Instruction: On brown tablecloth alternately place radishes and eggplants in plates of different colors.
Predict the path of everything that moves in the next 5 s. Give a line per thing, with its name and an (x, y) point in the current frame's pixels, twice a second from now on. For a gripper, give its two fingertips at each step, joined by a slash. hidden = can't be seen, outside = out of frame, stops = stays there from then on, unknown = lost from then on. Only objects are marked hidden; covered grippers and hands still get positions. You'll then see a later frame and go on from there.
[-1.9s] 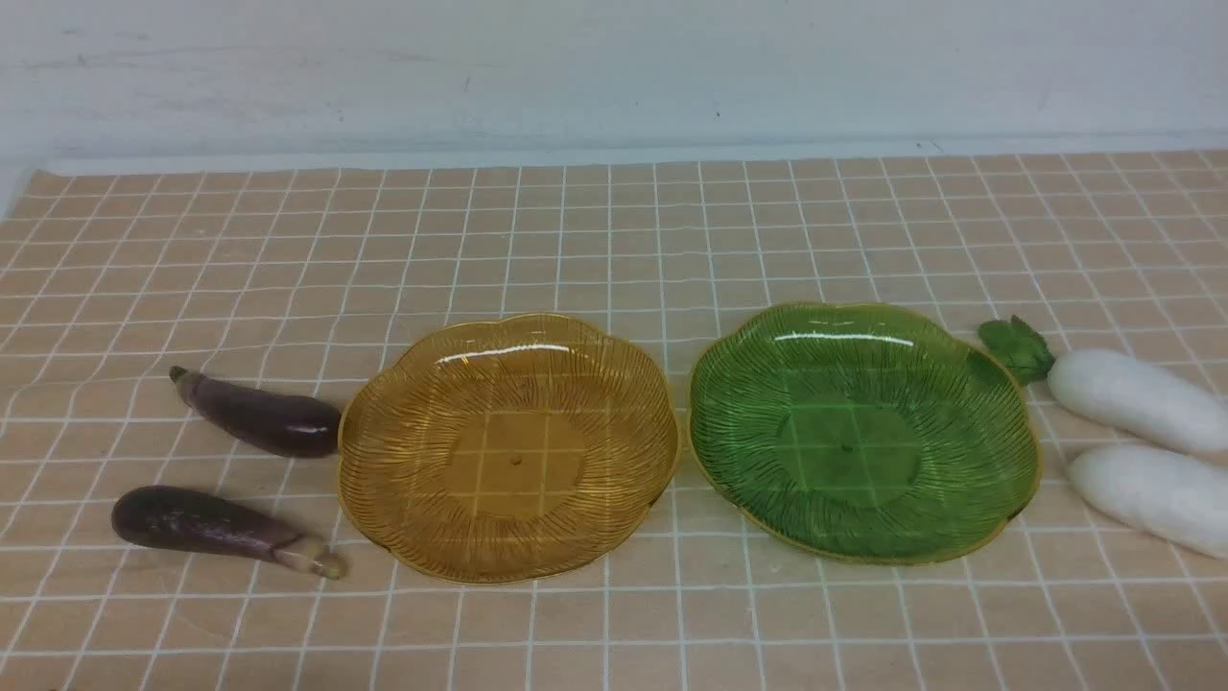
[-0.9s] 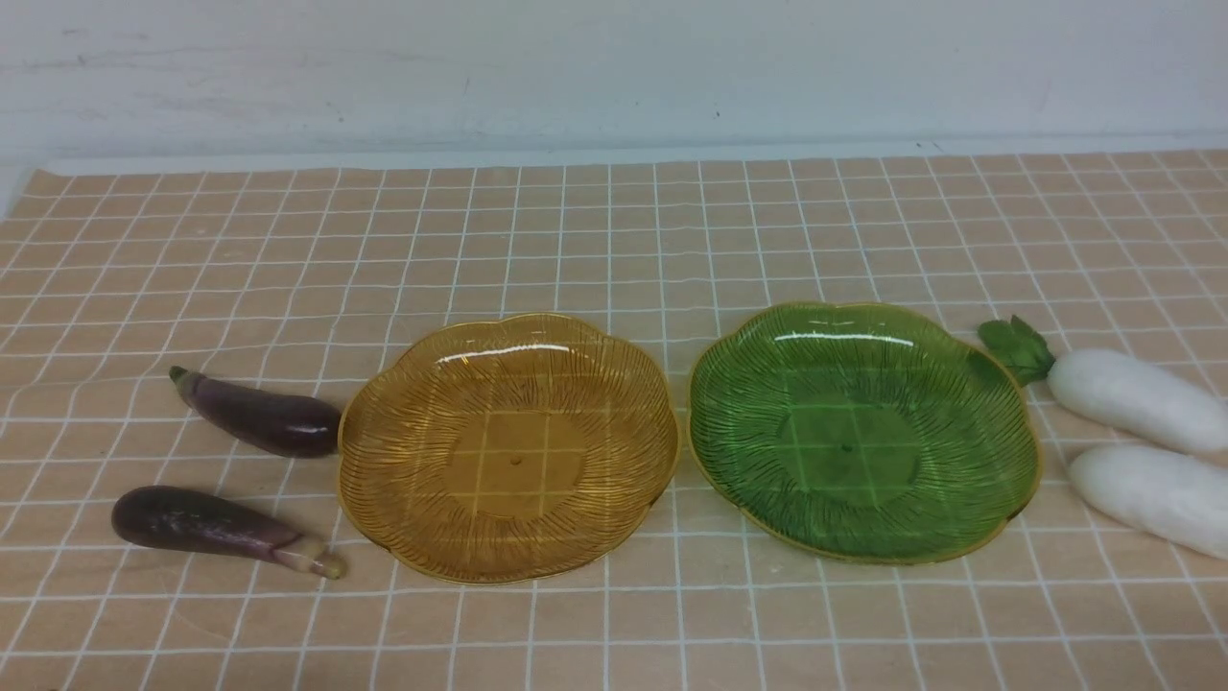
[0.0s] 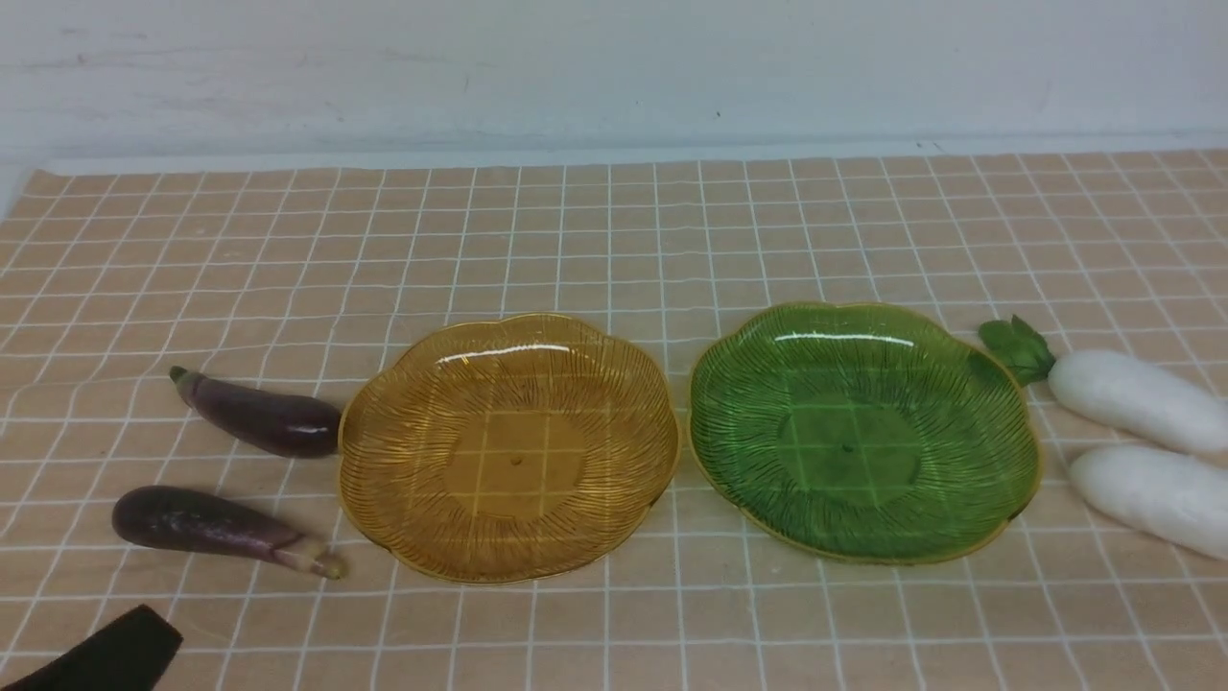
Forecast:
white radish with green leaves: (1167, 501) (1167, 501) (1167, 501) (1093, 428) (1019, 355) (951, 328) (893, 372) (870, 389) stops
white radish with green leaves: (1123, 393) (1123, 393) (1123, 393) (1123, 393) (1123, 393) (1123, 393) (1123, 393) (1065, 397) (969, 403) (873, 409) (840, 457)
robot's left gripper: (153, 651)/(153, 651) outside outside/(216, 683) (150, 688)/(222, 676) (150, 685)/(222, 674) (150, 685)/(222, 673) (150, 685)/(222, 673) (150, 685)/(222, 673) (150, 685)/(222, 673) (148, 689)/(220, 672) (134, 555)/(204, 525)
robot's right gripper: outside outside (1178, 480)/outside (1176, 535)/outside (1149, 429)/(1221, 392) (897, 378)/(960, 366) (1001, 350)/(1092, 305) (1091, 423)/(1160, 369) (1050, 299)/(1127, 278) (823, 432)/(890, 405) (802, 386)/(898, 359)

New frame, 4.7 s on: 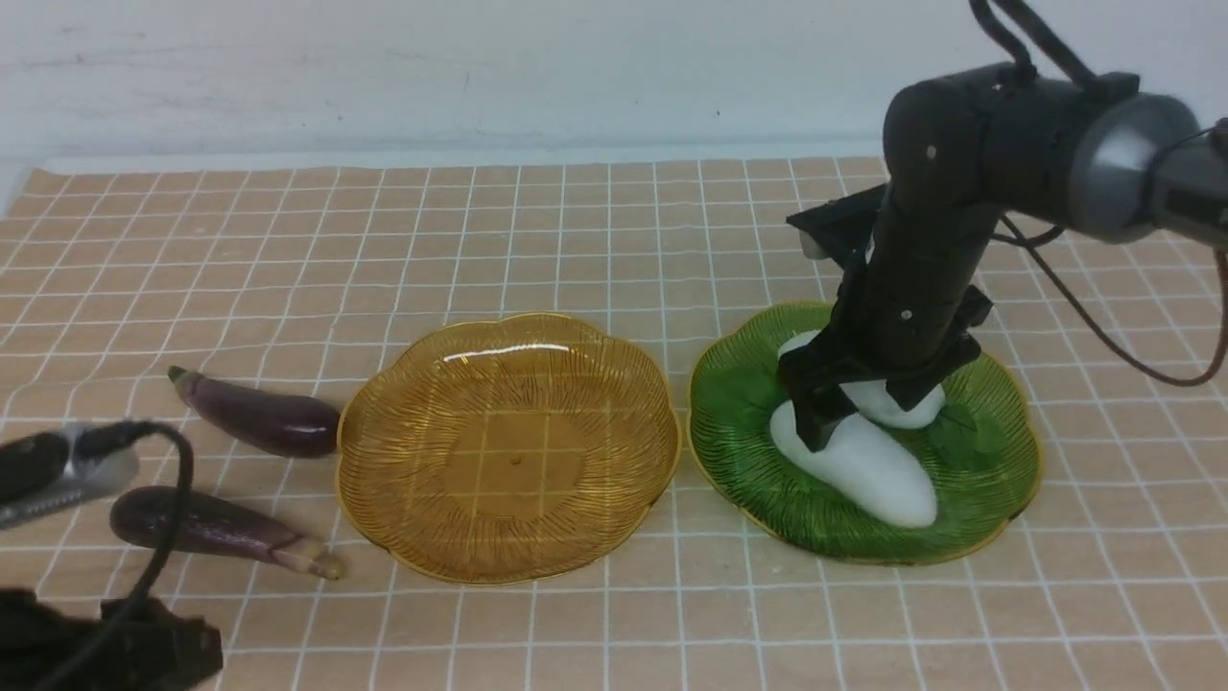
purple eggplant with pale stem: (219, 528) (222, 525) (223, 526) (215, 543) (407, 395) (459, 428) (495, 443) (495, 447) (497, 449) (512, 459) (516, 461)
purple eggplant with green stem: (261, 415) (261, 415) (261, 415) (261, 415) (261, 415) (261, 415) (261, 415) (254, 422) (409, 418) (439, 443) (451, 443)
robot's left gripper: (137, 650)/(210, 626) (146, 545)/(208, 509) (199, 536)/(240, 489) (207, 546)/(240, 519) (402, 386)/(440, 377) (388, 374)/(472, 350) (198, 437)/(280, 385) (243, 439)/(284, 414) (404, 402)/(439, 394) (401, 427)/(477, 426) (424, 380)/(448, 380)
robot's right gripper: (807, 435)/(894, 400) (788, 346)/(885, 327) (793, 335)/(880, 317) (796, 336)/(882, 317) (878, 260)/(887, 258) (973, 255)/(973, 255) (973, 281)/(973, 281) (973, 281)/(973, 281) (973, 281)/(973, 281) (1132, 163)/(1132, 163) outside

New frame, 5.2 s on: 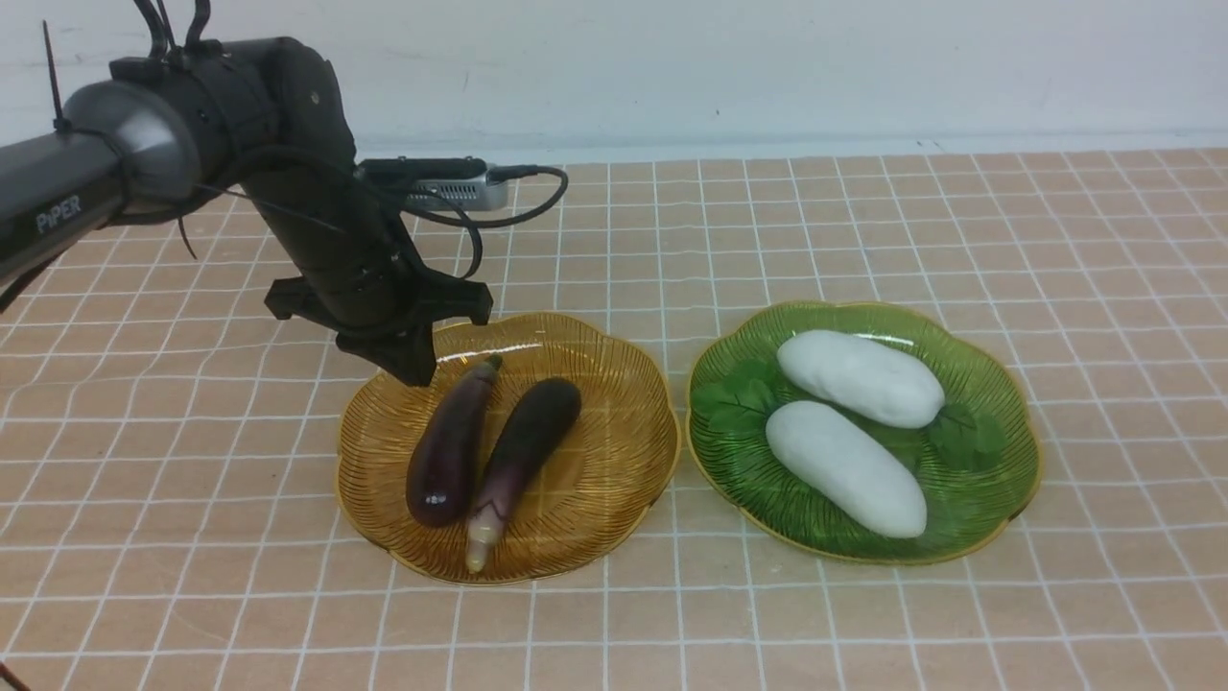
robot's left gripper: (434, 379)/(436, 379) (431, 322)/(431, 322) (414, 257)/(414, 257) (346, 194)/(346, 194) (119, 419)/(119, 419) (50, 602)/(50, 602) (37, 549)/(37, 549) outside outside stops

